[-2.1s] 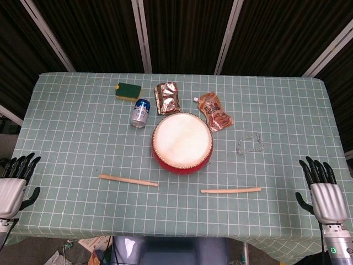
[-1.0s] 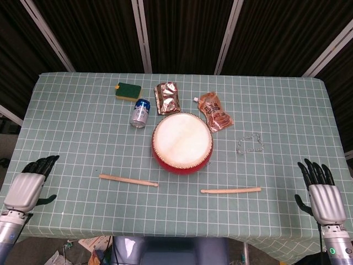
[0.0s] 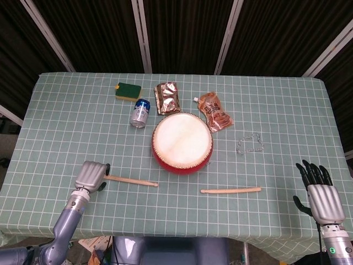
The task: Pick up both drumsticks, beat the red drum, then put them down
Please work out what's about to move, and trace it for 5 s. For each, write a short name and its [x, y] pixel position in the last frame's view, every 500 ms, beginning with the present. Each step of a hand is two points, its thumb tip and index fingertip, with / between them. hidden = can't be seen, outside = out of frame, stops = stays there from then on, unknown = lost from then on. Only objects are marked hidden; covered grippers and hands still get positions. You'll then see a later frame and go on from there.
wooden drumstick: [129, 181] [129, 181] [129, 181] [127, 180] [116, 174] [99, 170] stops
left robot hand: [105, 183]/[107, 174] [110, 182]/[112, 173] [112, 182]/[113, 176] [110, 179]/[111, 175] [99, 175]/[100, 170] [81, 173]/[81, 168] [78, 173]/[78, 168] stops
right robot hand: [294, 196]/[296, 163] [293, 197]/[296, 164] [293, 197]/[296, 164] [293, 197]/[297, 164] [292, 198]/[294, 165] [282, 197]/[281, 172] [257, 199]/[254, 188] [245, 197]/[242, 187] [244, 194]/[242, 186] [244, 193]/[243, 185] [251, 192]/[250, 185]

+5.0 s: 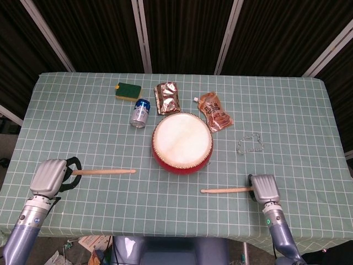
wooden drumstick: [97, 172] [97, 172] [97, 171] [98, 168] [103, 150] [120, 129] [131, 118] [136, 115] [135, 116] [134, 116] [131, 121]
wooden drumstick: [231, 190] [233, 189] [235, 188] [237, 186] [252, 159] [244, 143] [224, 148] [215, 156] [216, 147] [213, 133] [216, 145]
left robot hand: [79, 175]/[79, 170] [79, 175]/[79, 170] [79, 175]/[79, 170] [80, 171]/[80, 166] [85, 153]/[85, 147] [101, 130]/[101, 124] [113, 119]/[113, 113] [117, 116]/[118, 110] [116, 117]/[117, 111] [115, 116]/[116, 110] [113, 121]/[114, 115]
right robot hand: [251, 192]/[250, 185] [254, 193]/[253, 188] [256, 192]/[256, 187] [259, 193]/[260, 187] [270, 172]/[273, 167] [263, 157]/[265, 151] [245, 158]/[247, 153] [235, 164]/[237, 158] [236, 156]/[238, 151] [233, 145]/[235, 139] [236, 152]/[237, 146]

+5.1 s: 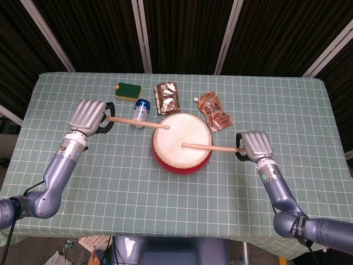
wooden drumstick: [130, 121] [144, 123] [161, 125] [163, 134] [158, 132] [160, 108] [149, 102] [146, 106] [151, 110] [164, 116] [162, 130]
wooden drumstick: [216, 148] [236, 127] [247, 122] [253, 122] [252, 122] [239, 124] [220, 132] [223, 145] [241, 136] [255, 123] [264, 123]
left robot hand: [112, 122]/[113, 116] [125, 122]/[126, 116] [142, 124]/[144, 118] [145, 133]/[147, 128] [139, 132]/[141, 127] [140, 108]/[141, 102] [130, 104]/[131, 97] [128, 107]/[128, 101] [133, 111]/[134, 105] [144, 116]/[145, 110] [144, 130]/[145, 125]
right robot hand: [237, 153]/[238, 147] [254, 137]/[257, 131] [264, 134]/[267, 128] [270, 134]/[273, 129] [270, 134]/[273, 129] [258, 135]/[261, 129] [240, 139]/[242, 133] [245, 147]/[244, 141] [260, 141]/[261, 136] [273, 133]/[276, 128] [282, 134]/[285, 129]

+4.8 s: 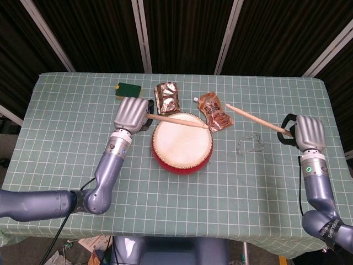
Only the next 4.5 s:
wooden drumstick: [170, 120] [151, 143] [151, 142] [129, 158] [124, 176] [135, 186] [141, 185] [146, 179] stops
wooden drumstick: [261, 121] [267, 124] [267, 131] [267, 155] [266, 180] [265, 192] [267, 193] [265, 185] [257, 193] [258, 192]
left robot hand: [151, 119]/[152, 113] [136, 142]/[138, 138] [133, 141]/[135, 135] [111, 156]/[112, 151] [107, 175]/[108, 169] [118, 185]/[119, 179] [125, 187]/[127, 175] [126, 191]/[131, 169] [110, 188]/[114, 159] [93, 189]/[96, 151]
right robot hand: [279, 133]/[282, 128] [284, 136]/[288, 130] [285, 142]/[288, 137] [287, 165]/[289, 159] [288, 187]/[289, 181] [287, 197]/[287, 191] [290, 199]/[289, 192] [293, 194]/[289, 185] [297, 192]/[292, 171] [301, 188]/[300, 156]

